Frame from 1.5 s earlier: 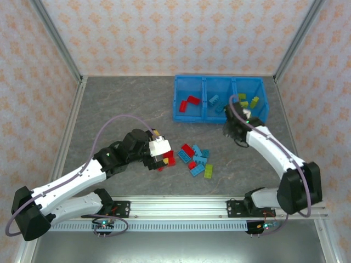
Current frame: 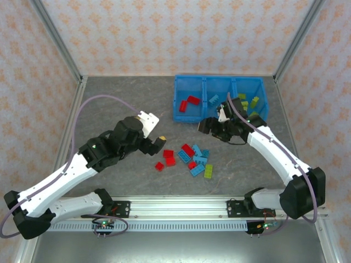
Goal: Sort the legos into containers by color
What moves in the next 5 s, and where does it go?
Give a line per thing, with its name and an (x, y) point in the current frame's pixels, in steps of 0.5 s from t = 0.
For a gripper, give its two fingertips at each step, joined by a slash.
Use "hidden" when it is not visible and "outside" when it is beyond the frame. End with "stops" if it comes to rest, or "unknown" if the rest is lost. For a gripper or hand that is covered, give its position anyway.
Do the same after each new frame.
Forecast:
small red brick: (159, 166) hidden hidden hidden hidden (193, 105) stops
red brick: (171, 161) (171, 161) (171, 161) (171, 161) (171, 161) (171, 161) (171, 161) (171, 161) (167, 164) (163, 167) (162, 168)
long red brick: (188, 150) (188, 150) (188, 150) (188, 150) (188, 150) (188, 150) (188, 150) (188, 150) (183, 152) (179, 155) (178, 156)
long blue brick: (184, 156) (184, 156) (184, 156) (184, 156) (184, 156) (184, 156) (184, 156) (184, 156) (179, 161) (174, 166) (173, 167)
narrow blue brick: (197, 150) (197, 150) (197, 150) (197, 150) (197, 150) (197, 150) (197, 150) (197, 150) hidden hidden (215, 107)
small teal brick: (205, 153) (205, 153) (205, 153) (205, 153) (205, 153) (205, 153) (205, 153) (205, 153) (209, 153) (212, 152) (213, 152)
robot's left gripper: (144, 123)/(163, 137) (147, 154)/(163, 160) (156, 164)/(165, 168) (160, 159)/(166, 162) (185, 102)/(190, 104) (186, 99)/(195, 104) (158, 113)/(168, 120) (139, 138)/(150, 150) (137, 136)/(151, 151) (139, 138)/(153, 156) (136, 138)/(151, 156)
robot's right gripper: (201, 129)/(212, 134) (198, 134)/(211, 139) (198, 134)/(212, 139) (197, 135)/(210, 140) (207, 126)/(221, 131) (211, 127)/(225, 133) (198, 143)/(209, 145) (193, 147)/(200, 147) (195, 148)/(198, 148) (219, 106)/(223, 107) (218, 93)/(227, 95)

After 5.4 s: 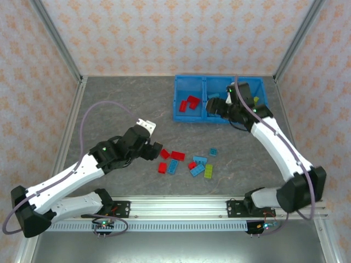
red brick: (162, 168) hidden hidden hidden hidden hidden (189, 112) stops
long blue brick: (173, 167) (173, 167) (173, 167) (174, 165) (174, 165) (174, 165) (174, 165) (174, 165) (174, 163) hidden (216, 104)
robot's left gripper: (142, 136)/(158, 144) (152, 160)/(164, 163) (158, 165)/(166, 166) (162, 158)/(167, 159) (190, 92)/(196, 93) (187, 92)/(195, 95) (158, 106)/(168, 110) (137, 142)/(150, 160) (133, 143)/(146, 162) (137, 144)/(149, 165) (138, 145)/(149, 165)
robot's right gripper: (210, 106)/(224, 111) (208, 123)/(222, 128) (206, 125)/(220, 131) (204, 125)/(219, 131) (207, 124)/(220, 130) (210, 129)/(224, 136) (190, 144)/(205, 146) (165, 164)/(182, 165) (173, 165)/(178, 165) (203, 119)/(208, 120) (216, 98)/(223, 101)

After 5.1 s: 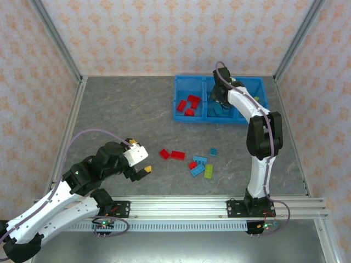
long blue brick: (200, 160) (200, 160) (200, 160) hidden hidden hidden (215, 99) (213, 96) stops
robot's left gripper: (138, 145)/(150, 166) (141, 146)/(152, 166) (163, 145)/(173, 165) (166, 153)/(176, 172) (166, 152)/(176, 170) (167, 150)/(179, 167) (155, 146)/(172, 153) (155, 145)/(172, 147) (156, 147)/(168, 148) (156, 153)/(168, 147) (162, 156)/(166, 153)
robot's right gripper: (215, 96)/(224, 100) (210, 102)/(222, 106) (198, 150)/(212, 151) (191, 161)/(207, 162) (193, 158)/(205, 159) (210, 116)/(222, 120) (213, 90)/(225, 95) (214, 96)/(233, 104) (210, 124)/(228, 130) (206, 124)/(224, 130) (205, 124)/(223, 131)

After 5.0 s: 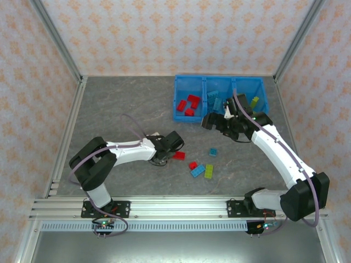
long red brick: (178, 156) (178, 156) (178, 156) (178, 156) (178, 156) hidden (179, 128) (186, 91) (185, 94) (182, 94) (182, 94)
robot's left gripper: (162, 156)/(166, 153) (170, 122)/(175, 120) (184, 92)/(191, 91) (168, 95)/(180, 93) (135, 132)/(147, 134) (124, 144)/(142, 149) (133, 144)/(151, 153) (139, 142)/(155, 153) (137, 142)/(155, 150) (144, 143)/(161, 151) (150, 143)/(167, 152)
robot's right gripper: (205, 125)/(223, 131) (192, 140)/(210, 142) (201, 137)/(220, 140) (202, 138)/(222, 140) (175, 155)/(190, 144) (175, 160)/(180, 155) (176, 144)/(180, 142) (184, 94)/(189, 94) (179, 83)/(189, 83) (202, 100)/(214, 102) (210, 141)/(223, 145)

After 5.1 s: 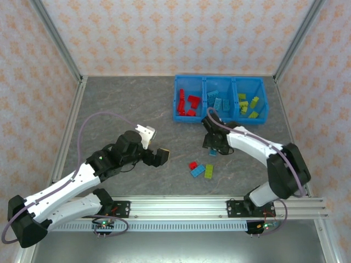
small red brick: (192, 165) (192, 165) (192, 165) (192, 165) (192, 165) hidden hidden hidden hidden hidden (192, 95)
small teal brick: (213, 152) (212, 151) hidden hidden hidden (220, 95) stops
robot's left gripper: (151, 142)/(168, 151) (150, 142)/(167, 151) (149, 142)/(166, 151) (145, 142)/(163, 150) (152, 146)/(169, 153) (186, 158)/(198, 165) (191, 163)/(196, 166) (185, 157)/(189, 159) (187, 101)/(191, 102) (190, 82)/(197, 85) (176, 104)/(183, 108)
robot's right gripper: (209, 145)/(222, 148) (211, 147)/(216, 148) (221, 106)/(225, 107) (219, 85)/(227, 88) (217, 94)/(230, 100) (220, 112)/(235, 120) (216, 115)/(231, 124) (210, 127)/(224, 134) (204, 140)/(217, 147) (207, 138)/(221, 145) (204, 149)/(218, 154)

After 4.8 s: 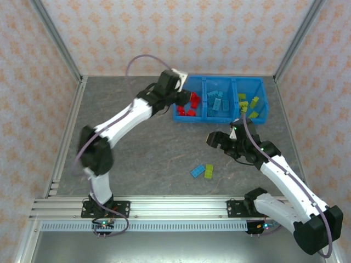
long blue brick: (198, 170) (198, 170) (198, 170) (198, 170) (198, 169) (198, 168) hidden hidden hidden hidden (212, 96)
robot's left gripper: (181, 92)/(188, 94) (161, 130)/(170, 137) (149, 139)/(161, 148) (148, 142)/(162, 152) (148, 142)/(162, 152) (162, 149)/(174, 165) (163, 140)/(177, 154) (157, 141)/(174, 153) (162, 142)/(177, 154) stops
robot's right gripper: (209, 140)/(223, 147) (194, 166)/(210, 170) (189, 168)/(201, 173) (190, 166)/(201, 171) (193, 166)/(203, 171) (199, 154)/(205, 157) (213, 105)/(218, 106) (214, 90)/(227, 94) (212, 133)/(227, 139) (203, 169)/(218, 172) (208, 170)/(213, 171)

